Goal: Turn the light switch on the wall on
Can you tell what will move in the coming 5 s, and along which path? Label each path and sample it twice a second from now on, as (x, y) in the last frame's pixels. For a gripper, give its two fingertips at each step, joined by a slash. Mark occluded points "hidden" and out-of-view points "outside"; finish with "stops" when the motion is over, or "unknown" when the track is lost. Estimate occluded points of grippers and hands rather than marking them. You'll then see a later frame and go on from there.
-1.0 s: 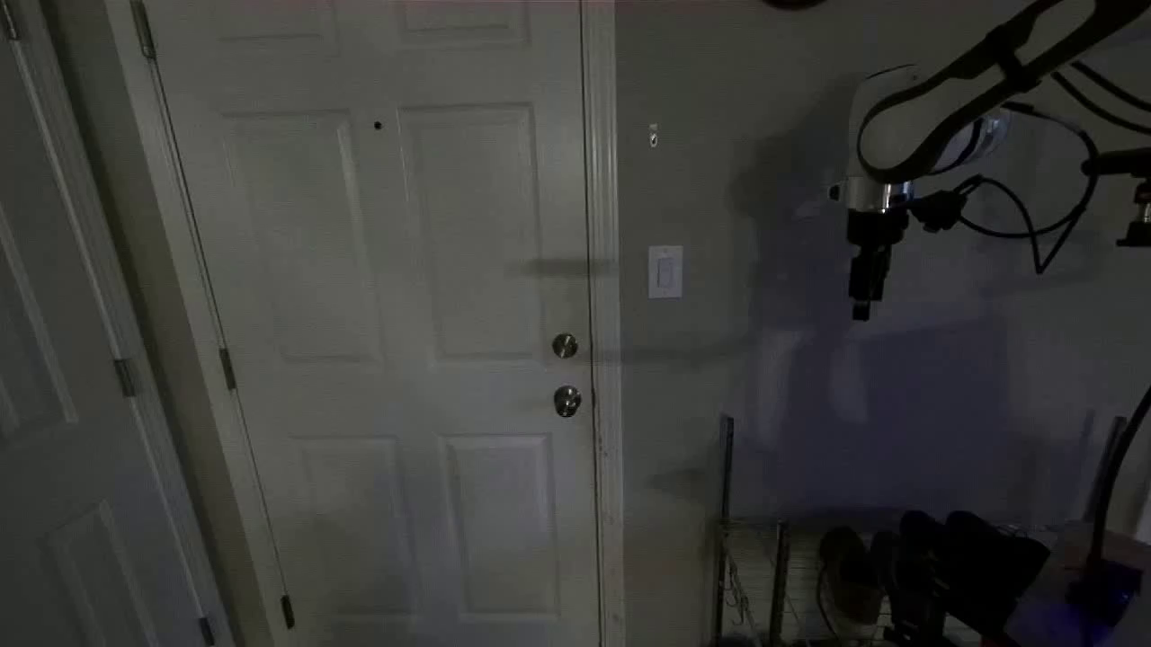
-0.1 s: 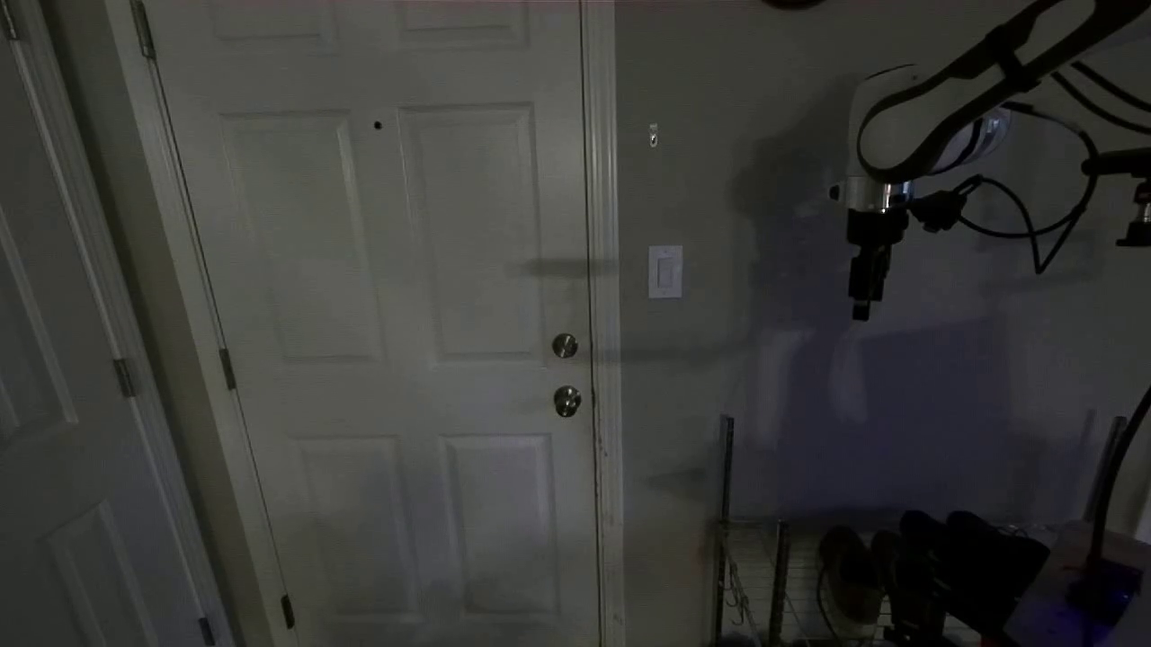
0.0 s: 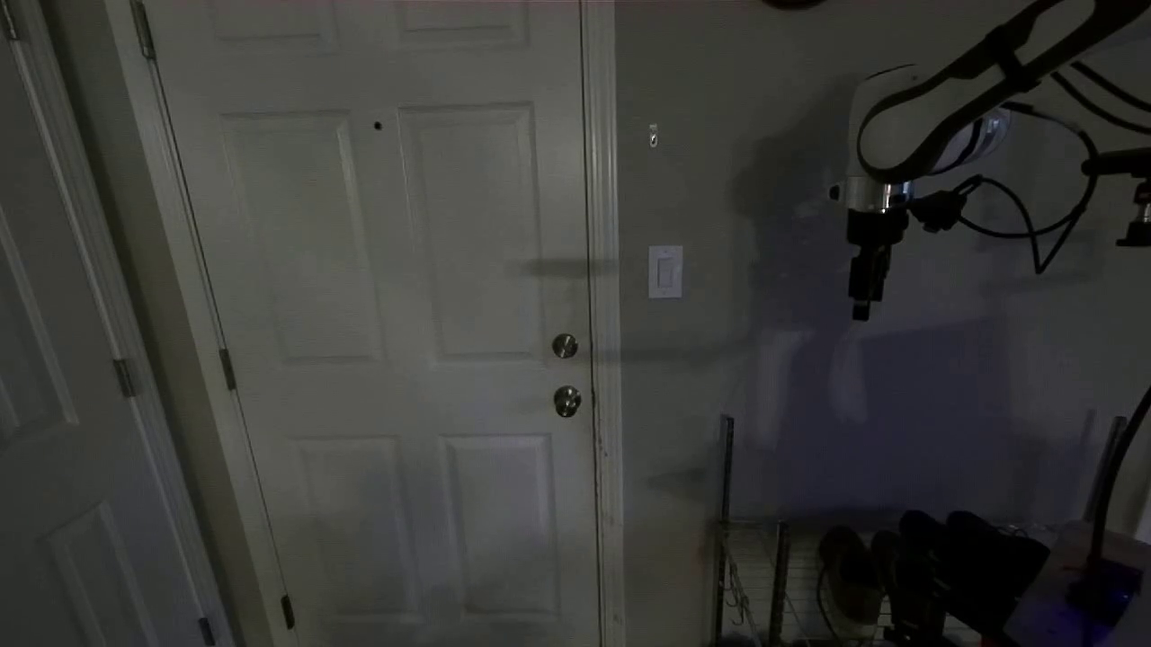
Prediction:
gripper: (875, 300)/(861, 319) (852, 308)/(845, 319) (785, 328)/(784, 329) (729, 311)/(729, 311) (701, 306)/(701, 306) (686, 294)/(686, 295) (676, 283)/(676, 284) (671, 283)/(671, 283) (666, 270)/(666, 271) (666, 249)/(666, 249) (666, 262)/(666, 263)

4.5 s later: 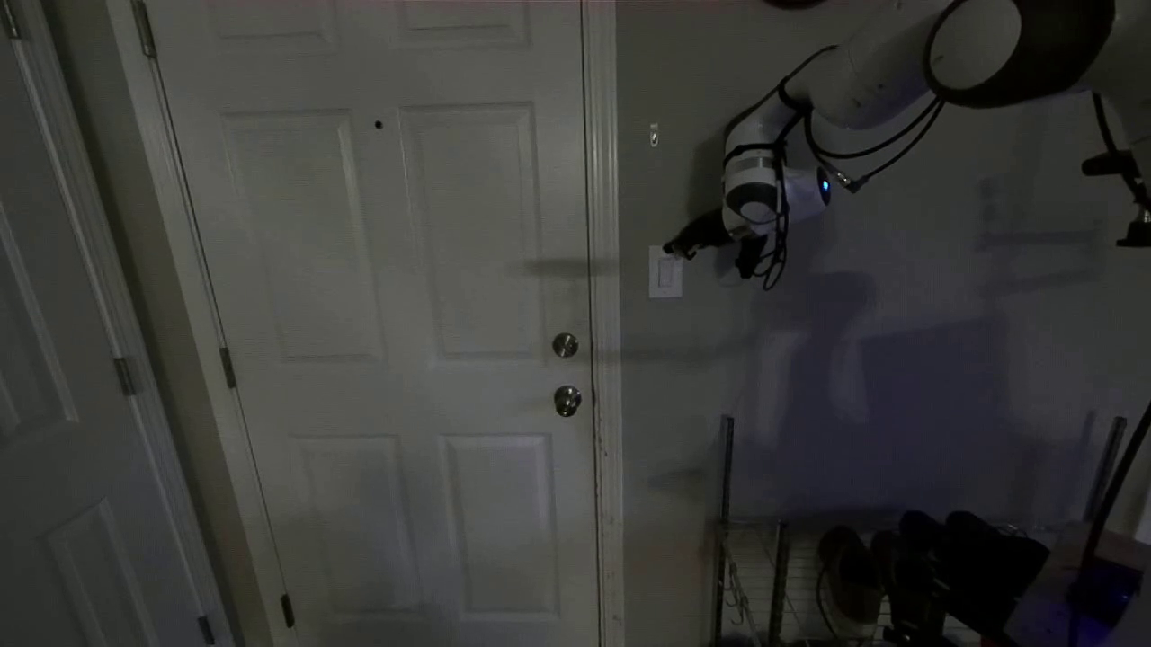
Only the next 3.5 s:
gripper: (666, 248)/(666, 249) (666, 260)/(665, 261) (677, 292)/(677, 292) (679, 287)/(678, 288) (676, 279)/(676, 280) (671, 274)/(670, 274) stops

